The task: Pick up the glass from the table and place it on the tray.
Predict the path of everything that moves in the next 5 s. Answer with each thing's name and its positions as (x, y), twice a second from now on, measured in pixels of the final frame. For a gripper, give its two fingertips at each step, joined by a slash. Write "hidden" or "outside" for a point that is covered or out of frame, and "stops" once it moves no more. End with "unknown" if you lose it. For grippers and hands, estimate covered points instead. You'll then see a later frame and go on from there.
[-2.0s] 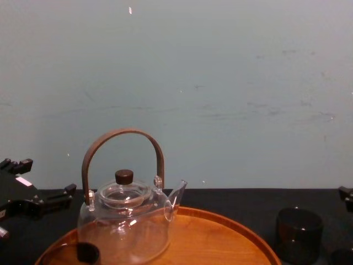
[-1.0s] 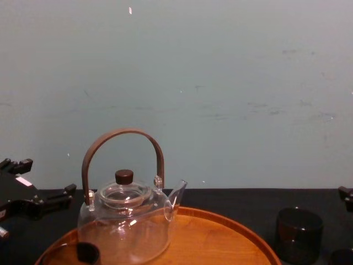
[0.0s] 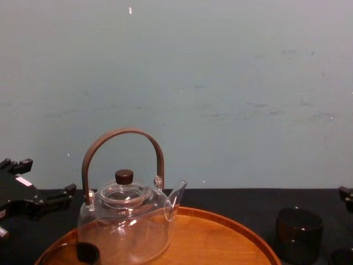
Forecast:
right gripper: (341, 193)/(352, 221) (339, 196)/(352, 225) (335, 204)/(352, 236) (333, 229)/(350, 254) (334, 253)/(347, 264) (339, 263)/(348, 264) (345, 264)/(350, 264) (348, 264)/(351, 264) stops

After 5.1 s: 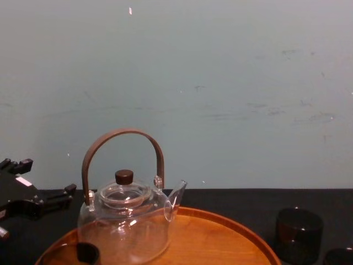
smoked glass cup: (343, 261) (340, 261) (339, 261) (339, 260) (325, 255) (292, 250) (249, 248) (230, 253) (221, 258) (219, 260) (219, 262)
right gripper: (350, 264)/(349, 264) (349, 264)/(345, 264) (348, 264)/(343, 264) (347, 263)/(342, 264) (332, 250)/(325, 264) (299, 241)/(291, 264) (257, 237)/(248, 264) (238, 244)/(228, 264) (229, 255)/(219, 264) (228, 259)/(217, 264) (230, 260)/(217, 264)

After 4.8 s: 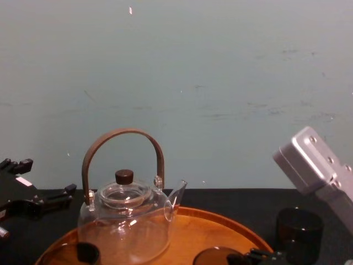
right gripper: (229, 261)/(217, 264) (231, 258)/(217, 264) (247, 250)/(232, 264) (280, 248)/(265, 264) (305, 247)/(288, 264) (317, 244)/(295, 262) (329, 236)/(300, 256) (339, 227)/(303, 250) (336, 221)/(301, 242) (334, 215)/(298, 234) (326, 212)/(290, 230)

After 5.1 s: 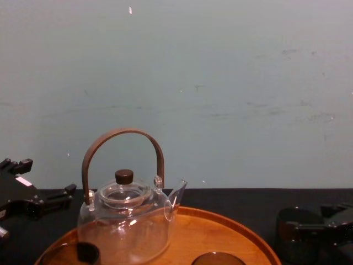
smoked glass cup: (298, 236) (297, 236) (295, 235) (295, 235) (295, 235) (295, 235) (295, 235) (295, 235) (295, 232) (291, 219) (271, 219)
right gripper: (323, 211)/(288, 229) (313, 213)/(280, 230) (309, 215)/(277, 232) (309, 215)/(277, 232) (309, 216)/(277, 232) (308, 216)/(277, 231) (308, 216)/(277, 231) (308, 216)/(277, 231) (308, 212)/(278, 227) (304, 197)/(274, 214) (283, 197)/(255, 216)

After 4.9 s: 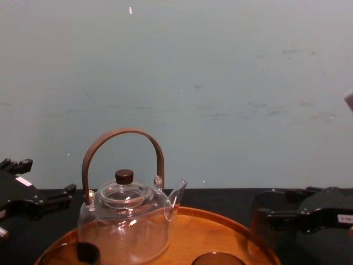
smoked glass cup: (275, 219) (254, 220) (238, 221) (230, 224) (225, 228) (224, 233) stops
right gripper: (287, 197)/(259, 216) (266, 197)/(240, 217) (249, 197)/(224, 218) (241, 200)/(216, 221) (236, 202)/(212, 223) (238, 201)/(211, 224) (241, 198)/(213, 221) (255, 185)/(225, 208) (286, 176)/(257, 198) (320, 172)/(289, 192) (345, 179)/(311, 197)

